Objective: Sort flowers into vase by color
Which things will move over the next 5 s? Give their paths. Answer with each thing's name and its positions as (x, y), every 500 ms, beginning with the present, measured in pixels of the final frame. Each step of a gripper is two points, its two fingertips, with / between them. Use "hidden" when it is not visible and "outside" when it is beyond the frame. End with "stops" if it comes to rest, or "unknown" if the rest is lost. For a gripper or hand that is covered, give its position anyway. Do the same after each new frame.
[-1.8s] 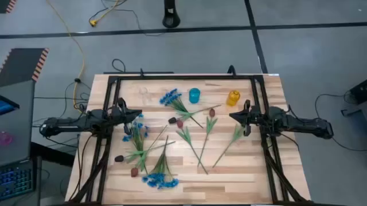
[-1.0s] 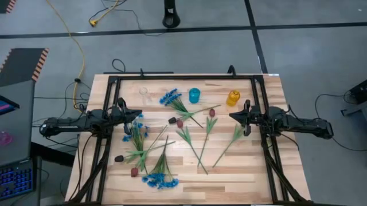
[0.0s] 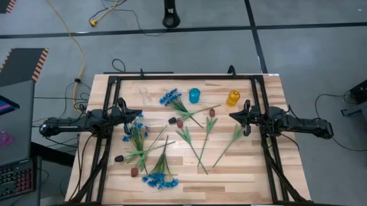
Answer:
red tulip: (146, 153) (146, 153) (146, 153) (146, 153) (146, 153) (146, 153) (146, 153) (146, 153) (145, 153) (147, 150) (149, 146)
black tulip: (141, 153) (141, 153) (141, 153) (141, 153) (141, 153) (141, 153) (141, 153) (141, 153) (141, 153) (143, 151) (147, 147)
robot's left gripper: (142, 112)/(142, 112) (142, 112)/(142, 112) (142, 110)/(142, 110) (141, 108)/(143, 113) (150, 118)/(151, 124) (151, 137)/(152, 141) (150, 142)/(151, 146) (152, 145)/(153, 149) (152, 146)/(153, 147) (152, 147)/(152, 147) (159, 145)/(159, 145)

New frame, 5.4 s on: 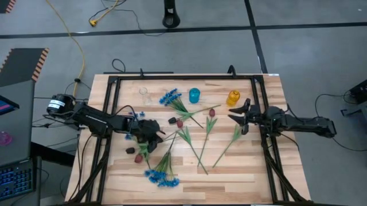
red tulip: (151, 142) (151, 141) (152, 140) (152, 139) (152, 139) (152, 139) (152, 139) (152, 140) (153, 135) (163, 127) (163, 113)
robot's left gripper: (163, 141)/(163, 141) (164, 135)/(164, 135) (164, 135)/(164, 135) (164, 135)/(164, 135) (164, 135)/(164, 136) (164, 135)/(164, 136) (164, 135)/(164, 135) (164, 137)/(164, 141) (162, 131)/(162, 137) (151, 115)/(152, 121) (146, 110)/(146, 116)
robot's right gripper: (228, 115)/(229, 110) (221, 114)/(222, 109) (202, 112)/(203, 106) (180, 125)/(179, 120) (175, 131)/(173, 126) (179, 129)/(177, 125) (178, 128)/(177, 126) (178, 127)/(178, 127) (182, 125)/(182, 124) (192, 122)/(192, 122) (192, 115)/(192, 115)

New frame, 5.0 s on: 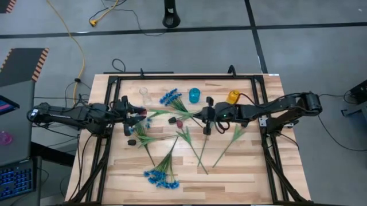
red tulip: (163, 113) (160, 100) (152, 92) (143, 95) (139, 96) (138, 95) (136, 93) (133, 89) (129, 87) (130, 87) (132, 84)
robot's left gripper: (146, 110)/(146, 116) (144, 102)/(145, 109) (149, 103)/(151, 109) (152, 96)/(156, 102) (152, 96)/(155, 102) (151, 94)/(153, 98) (150, 92)/(150, 92) (140, 84)/(140, 84) (134, 83)/(134, 83) (136, 88)/(136, 88) (137, 84)/(137, 84)
robot's right gripper: (192, 115)/(192, 115) (188, 108)/(188, 108) (177, 103)/(177, 102) (167, 105)/(168, 104) (167, 105)/(167, 104) (167, 105)/(167, 104) (167, 106)/(167, 103) (174, 109)/(176, 101) stops

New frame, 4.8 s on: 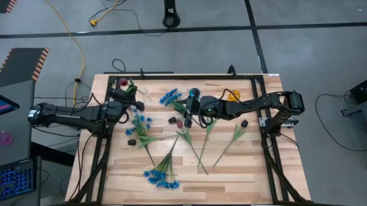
red tulip: (208, 133) (208, 133) (208, 133) (208, 133) (208, 133) (208, 133) (208, 133) (208, 133) (209, 133) (207, 127) (198, 114)
robot's left gripper: (137, 87)/(137, 87) (139, 82)/(139, 83) (140, 83)/(141, 84) (136, 83)/(142, 86) (128, 85)/(134, 89) (126, 91)/(131, 96) (129, 93)/(134, 99) (129, 93)/(134, 99) (129, 93)/(134, 99) (129, 93)/(134, 99) (137, 103)/(139, 110)
robot's right gripper: (175, 109)/(177, 102) (175, 109)/(177, 102) (175, 109)/(177, 102) (178, 109)/(181, 102) (191, 110)/(194, 104) (204, 116)/(208, 112) (205, 127)/(211, 125) (207, 133)/(212, 131) (209, 133)/(211, 132) (207, 126)/(208, 126) (194, 113)/(194, 113)

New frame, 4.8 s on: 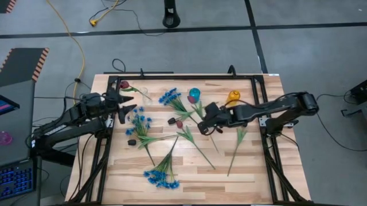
red tulip: (203, 118) (191, 108) (184, 103) (184, 104) (184, 104) (184, 105) (182, 104) (170, 98) (148, 86) (133, 72) (138, 65)
robot's left gripper: (134, 99)/(137, 105) (144, 104)/(144, 111) (158, 101)/(158, 109) (177, 100)/(178, 109) (183, 98)/(184, 107) (183, 100)/(183, 103) (183, 101)/(183, 102) (172, 94)/(172, 96) (149, 87)/(150, 89) (135, 69)/(136, 71) (140, 64)/(141, 65)
robot's right gripper: (202, 119)/(202, 119) (186, 106)/(186, 106) (184, 102)/(185, 102) (184, 103)/(184, 103) (184, 103)/(184, 103) (184, 103)/(184, 103) (183, 104)/(184, 102) (182, 106)/(185, 99) stops

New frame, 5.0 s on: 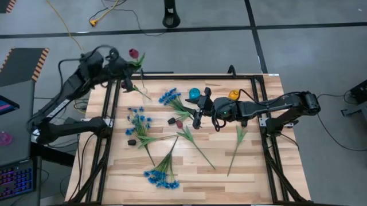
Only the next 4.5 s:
red tulip: (138, 65) (138, 58) (136, 61) (134, 63) (133, 66) (141, 75) (147, 79) stops
robot's left gripper: (140, 64)/(141, 65) (141, 62)/(141, 62) (139, 62)/(139, 63) (136, 66)/(137, 67) (134, 69)/(135, 70) (133, 70)/(135, 73) (122, 66)/(126, 72) (120, 72)/(123, 79) (122, 90)/(123, 97) (134, 93)/(134, 100)
robot's right gripper: (183, 107)/(186, 100) (183, 107)/(186, 101) (183, 107)/(186, 100) (183, 106)/(186, 99) (183, 106)/(186, 99) (184, 106)/(186, 99) (184, 106)/(187, 99) (189, 109)/(191, 103) (189, 111)/(191, 105) (184, 117)/(185, 111)

